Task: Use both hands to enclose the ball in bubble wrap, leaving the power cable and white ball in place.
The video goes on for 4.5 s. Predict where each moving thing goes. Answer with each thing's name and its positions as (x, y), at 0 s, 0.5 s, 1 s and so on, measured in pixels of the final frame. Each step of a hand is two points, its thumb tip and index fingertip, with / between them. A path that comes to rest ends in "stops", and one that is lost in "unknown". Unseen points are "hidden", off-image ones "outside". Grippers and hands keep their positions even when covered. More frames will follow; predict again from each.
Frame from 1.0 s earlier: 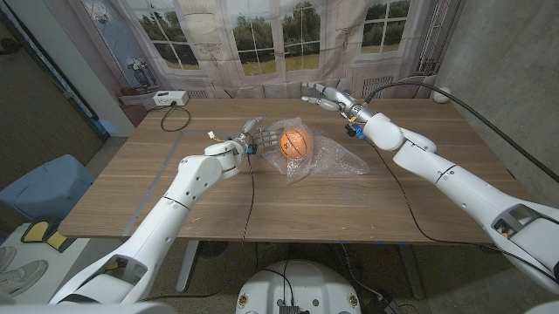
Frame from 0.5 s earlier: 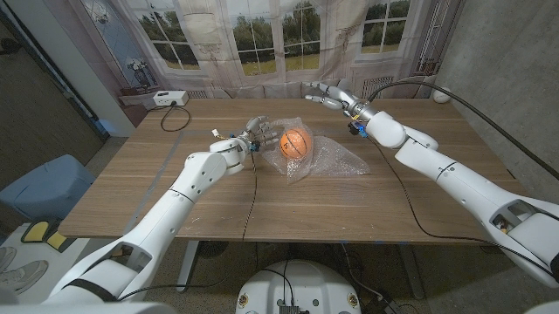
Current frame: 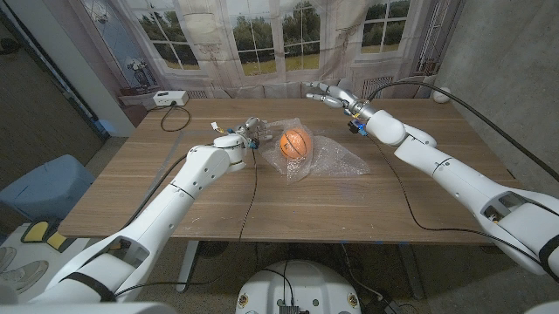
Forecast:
clear bubble wrap sheet: (309, 153) (300, 149) (291, 145) stops
left robot hand: (259, 120)/(270, 127) (242, 124)/(248, 133) (233, 128)/(234, 136) (236, 128)/(232, 136) (246, 123)/(230, 133) (251, 136)/(228, 137) (226, 107)/(203, 103) (219, 101)/(203, 97) (236, 82)/(227, 78) (245, 72)/(238, 65)
right robot hand: (307, 95)/(307, 84) (304, 94)/(304, 83) (304, 93)/(303, 82) (305, 91)/(304, 80) (305, 90)/(305, 79) (307, 88)/(306, 79) (310, 87)/(309, 79) (317, 93)/(316, 76) (332, 92)/(335, 73) (341, 92)/(348, 74)

